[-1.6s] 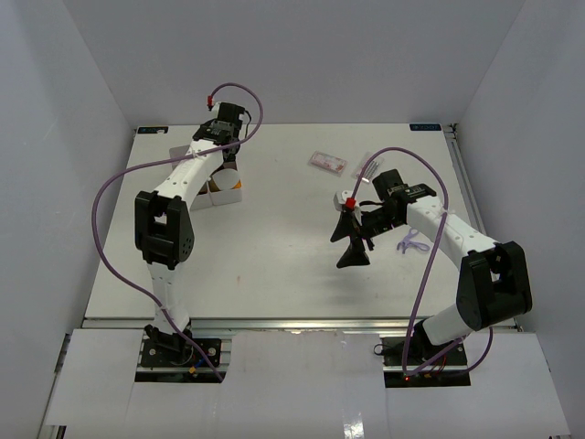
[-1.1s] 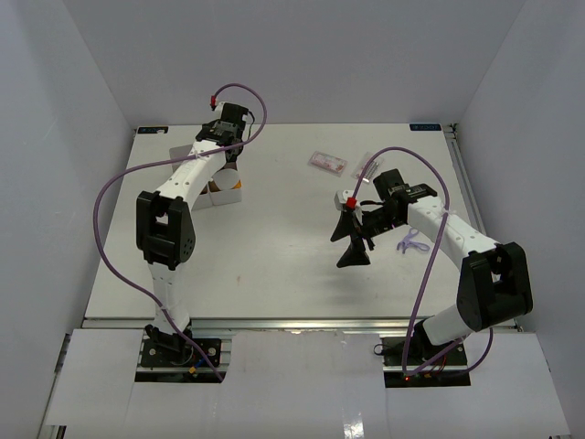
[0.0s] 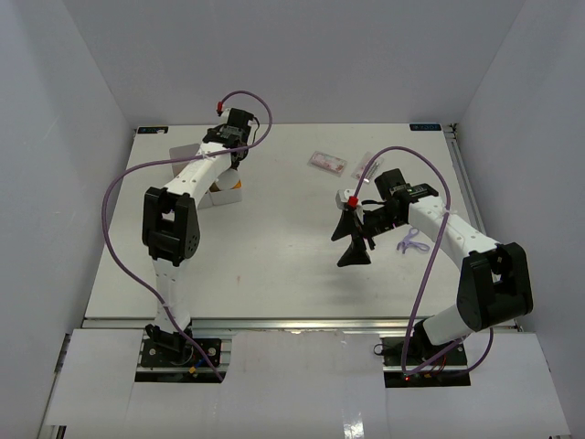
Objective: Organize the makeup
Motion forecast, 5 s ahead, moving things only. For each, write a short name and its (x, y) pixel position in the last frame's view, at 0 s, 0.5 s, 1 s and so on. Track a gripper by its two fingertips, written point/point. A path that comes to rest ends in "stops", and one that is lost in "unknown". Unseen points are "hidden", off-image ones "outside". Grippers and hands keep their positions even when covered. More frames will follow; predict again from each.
robot's left gripper: (208, 162)/(220, 162) (210, 162)/(222, 163) (206, 162)/(227, 163) (205, 157)/(231, 156) (221, 182)/(249, 183) (234, 207)/(258, 217) (233, 204)/(257, 215) (226, 202)/(252, 212) stops
robot's right gripper: (337, 264)/(332, 239) (337, 263)/(332, 239) (337, 263)/(332, 239) (340, 260)/(336, 235) (357, 243)/(363, 221) (385, 231)/(405, 217) (365, 170)/(388, 171) (361, 156)/(385, 164) (359, 161)/(382, 170) (361, 164)/(380, 170) (361, 168)/(379, 173)

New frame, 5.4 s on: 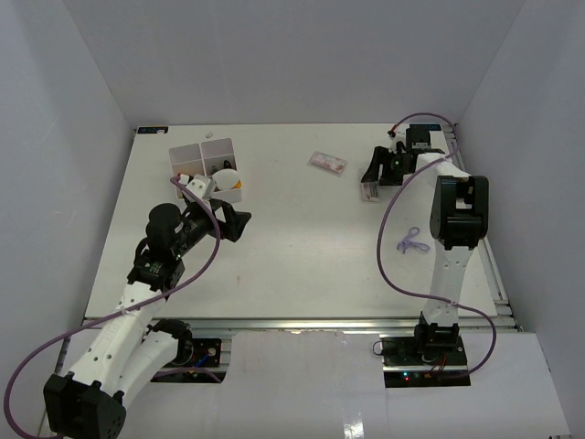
clear false eyelash case: (370, 185) (343, 203) (346, 202) (346, 203) (346, 203) (346, 203) (333, 204) (321, 208) (318, 213) (315, 213) (262, 188)
robot's left gripper: (224, 201)/(249, 212) (242, 204)/(263, 213) (230, 205)/(253, 216) (223, 208)/(248, 219) (223, 209)/(248, 219) (239, 213)/(259, 219) (262, 209)/(277, 198) (297, 210)/(309, 199) (309, 211)/(313, 208) (307, 208)/(310, 206) (229, 179)/(232, 177)
robot's right gripper: (362, 182)/(377, 185) (356, 200)/(359, 199) (337, 210)/(354, 194) (335, 214)/(354, 200) (339, 214)/(360, 202) (339, 213)/(355, 204) (334, 218)/(345, 204) (321, 227)/(330, 210) (321, 230)/(329, 213) (321, 230)/(329, 210) (328, 225)/(340, 200)

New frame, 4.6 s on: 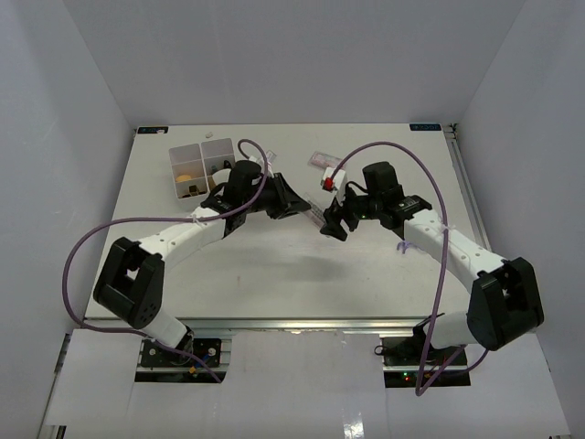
clear false eyelash case: (314, 213) (254, 184) (194, 156) (184, 153) (186, 156) stops
robot's left gripper: (305, 207)/(307, 205) (224, 177)/(227, 174) (168, 146)/(169, 142) (167, 156)/(168, 152) (168, 158)/(168, 153) (169, 167)/(169, 142) (175, 159)/(188, 138) (199, 185)/(217, 181) (211, 197)/(229, 201) (214, 201)/(231, 206) (214, 201)/(232, 207)
robot's right gripper: (321, 230)/(330, 209) (329, 225)/(341, 200) (332, 223)/(344, 198) (334, 223)/(347, 199) (337, 221)/(350, 197) (338, 220)/(352, 196) (350, 214)/(365, 191) (357, 203)/(374, 180) (357, 203)/(373, 182) (351, 190)/(366, 173) (348, 183)/(365, 169)

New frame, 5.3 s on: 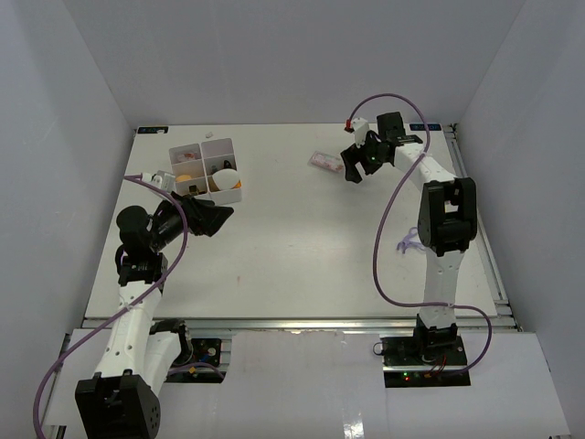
flat pink makeup case: (327, 163) (327, 163) (327, 163) (325, 162) (326, 165) (327, 175) (328, 185) (325, 199) (320, 209) (317, 213) (312, 216)
robot's left gripper: (214, 202)/(232, 208) (214, 203)/(232, 209) (213, 203)/(231, 209) (212, 203)/(231, 209) (212, 203)/(231, 209) (213, 203)/(232, 209) (240, 213)/(253, 212) (279, 214)/(293, 202) (300, 207)/(313, 194) (309, 207)/(313, 204) (308, 210)/(310, 209)
robot's right gripper: (347, 178)/(364, 165) (339, 168)/(357, 156) (332, 166)/(349, 154) (328, 170)/(344, 157) (327, 174)/(342, 159) (330, 175)/(340, 163) (334, 195)/(344, 184) (336, 209)/(345, 196) (328, 223)/(336, 207) (326, 225)/(333, 209) (326, 233)/(335, 211)

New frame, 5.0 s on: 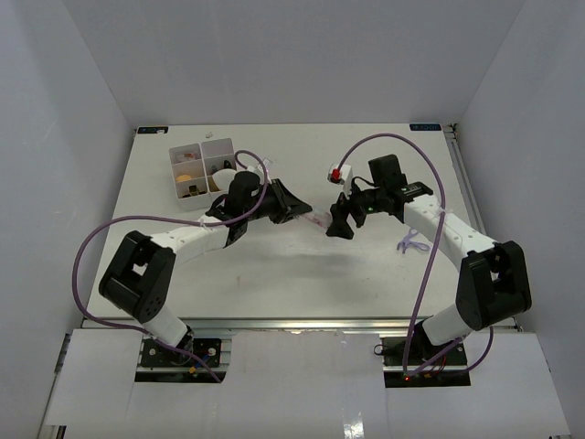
flat pink makeup case: (316, 218) (252, 189) (195, 163) (184, 157) stops
robot's left gripper: (309, 210)/(311, 208) (243, 185)/(245, 183) (176, 159)/(176, 155) (167, 160)/(167, 156) (162, 156)/(162, 152) (164, 161)/(164, 157) (166, 164)/(166, 154) (168, 163)/(167, 146) (169, 156)/(170, 138) (175, 144)/(176, 130) (178, 141)/(180, 126)
robot's right gripper: (326, 233)/(335, 212) (340, 228)/(351, 205) (342, 231)/(353, 208) (343, 232)/(354, 209) (344, 231)/(355, 208) stops

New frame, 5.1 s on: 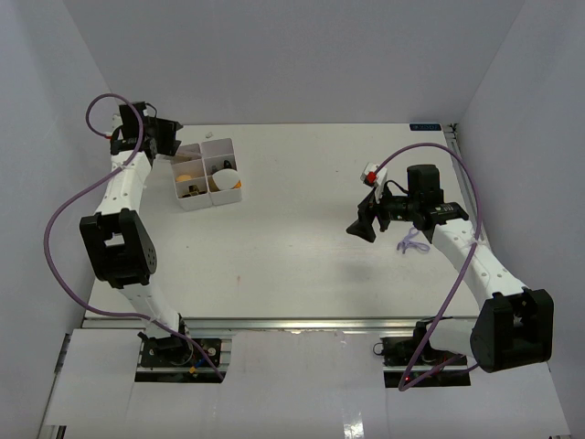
robot's left gripper: (179, 140)/(180, 126) (182, 144)/(189, 126) (211, 183)/(219, 173) (235, 208)/(243, 215) (241, 217)/(249, 227) stops
robot's right gripper: (346, 229)/(358, 207) (378, 213)/(396, 196) (412, 221)/(438, 217) (425, 239)/(443, 247) (422, 248)/(431, 255) (426, 245)/(433, 251) (424, 243)/(431, 248) (425, 245)/(431, 248) stops

